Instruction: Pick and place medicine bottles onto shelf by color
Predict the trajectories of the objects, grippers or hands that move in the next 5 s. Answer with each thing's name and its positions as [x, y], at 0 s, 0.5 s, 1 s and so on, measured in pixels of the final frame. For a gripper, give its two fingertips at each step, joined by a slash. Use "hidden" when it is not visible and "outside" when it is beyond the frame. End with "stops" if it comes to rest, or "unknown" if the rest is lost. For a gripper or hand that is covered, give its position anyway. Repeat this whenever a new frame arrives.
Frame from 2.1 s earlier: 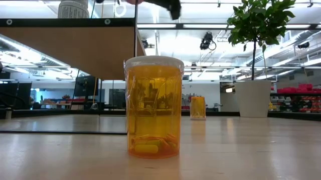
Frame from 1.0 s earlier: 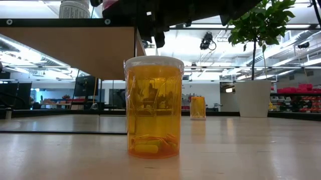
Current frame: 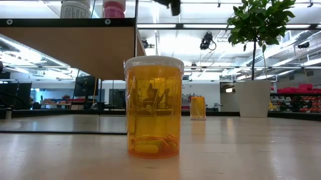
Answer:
white bottle with black text: [76, 10] [77, 10] [77, 10] [78, 10] [79, 10] [80, 10] [77, 10] [70, 10] [64, 9] [59, 9] [59, 9]

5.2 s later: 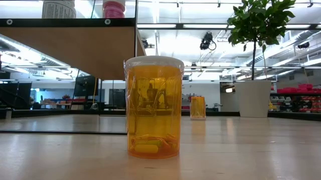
white bottle with teal stripe: hidden hidden hidden hidden hidden hidden hidden hidden hidden [312, 69] [237, 33]
robot's right gripper: outside outside outside outside outside outside outside outside outside outside [223, 9]/[235, 21]

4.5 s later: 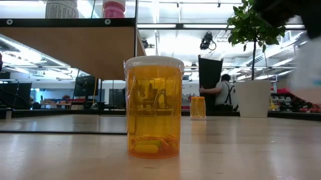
white bottle with teal stripe: [312, 69] [237, 33] [202, 15] [193, 9] [186, 5] [180, 3] [180, 3] hidden hidden hidden hidden
robot's left gripper: outside outside outside [181, 2]/outside [181, 5]/outside [183, 9]/outside [184, 7]/[187, 1] [180, 13]/[186, 5] outside outside outside
robot's right gripper: outside [223, 9]/[235, 21] [200, 3]/[211, 14] outside/[202, 6] outside/[196, 5] outside/[193, 3] outside/[194, 3] outside/[196, 3] outside/[208, 3] outside/[206, 2] outside

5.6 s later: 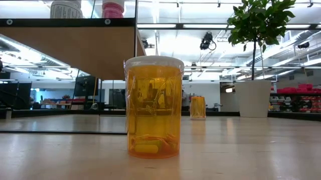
white bottle with black text: [66, 10] [67, 10] [68, 10] [68, 10] [68, 10] [68, 10] [69, 10] [70, 10] [73, 10] stops
white bottle with teal stripe: hidden hidden hidden hidden hidden hidden hidden [131, 4] [127, 10] hidden hidden
robot's right gripper: outside outside outside outside outside outside outside outside [120, 0]/[128, 11] [121, 13]/[129, 23] [121, 17]/[129, 26]

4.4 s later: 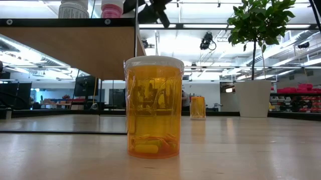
robot's right gripper: [122, 11]/[130, 21] [121, 15]/[129, 25] [113, 19]/[122, 30] [116, 25]/[125, 34] [117, 28]/[127, 37] [112, 11]/[125, 26] outside/[127, 9] [168, 14]/[180, 23] [183, 74]/[199, 78] [190, 88]/[206, 90] [189, 98]/[204, 101]

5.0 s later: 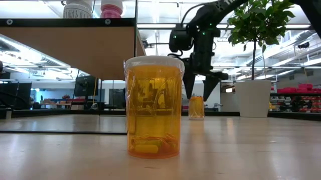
orange pill bottle: [196, 108] [197, 108] [195, 92] [171, 33] hidden hidden hidden hidden hidden hidden hidden
robot's right gripper: [189, 98]/[204, 101] [191, 101]/[202, 103] [192, 92]/[201, 96] [165, 18]/[172, 27] outside outside outside outside outside outside outside

